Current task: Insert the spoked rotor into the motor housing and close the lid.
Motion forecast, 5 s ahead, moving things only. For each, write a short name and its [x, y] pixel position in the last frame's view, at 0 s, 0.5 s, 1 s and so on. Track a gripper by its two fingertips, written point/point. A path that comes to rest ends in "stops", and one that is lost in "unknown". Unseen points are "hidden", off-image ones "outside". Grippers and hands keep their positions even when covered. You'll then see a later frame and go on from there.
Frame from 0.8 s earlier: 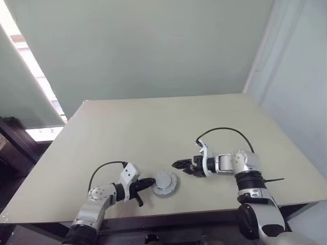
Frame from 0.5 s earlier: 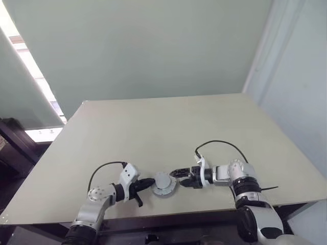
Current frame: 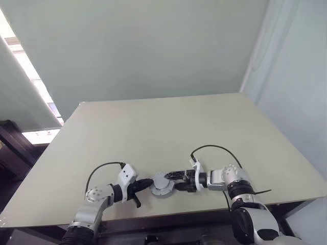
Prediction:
round grey motor housing with lid: [162, 185] [160, 183] [158, 183] [157, 183] [153, 176] [152, 169] [151, 169] [151, 169] [145, 167] [121, 155] [106, 159]
left gripper: [138, 174]/[153, 181] [136, 175]/[151, 182] [136, 175]/[149, 181] [136, 174]/[144, 177] [137, 164]/[136, 167] [139, 160]/[138, 174] [143, 161]/[142, 173] [148, 161]/[145, 173] [145, 159]/[142, 170] [121, 148]/[120, 157] [107, 153]/[107, 161]
right gripper: [164, 176]/[174, 186] [167, 178]/[171, 182] [166, 178]/[170, 183] [165, 179]/[169, 183] [163, 172]/[166, 177] [161, 164]/[165, 170] [161, 164]/[164, 170] [160, 164]/[163, 171] [159, 162]/[163, 169] [164, 155]/[166, 162] [170, 154]/[161, 170]

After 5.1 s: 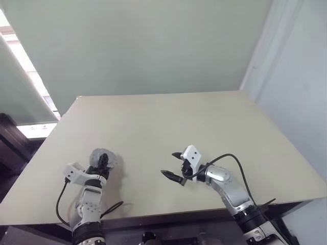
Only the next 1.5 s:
round grey motor housing with lid: [103, 160] [101, 168] stops
left gripper: [105, 154]/[105, 161] [103, 157]/[104, 166] [94, 150]/[98, 162] [135, 141]/[151, 149]
right gripper: [172, 154]/[160, 171] [172, 155]/[161, 172] [172, 156]/[161, 172] [197, 152]/[184, 163]

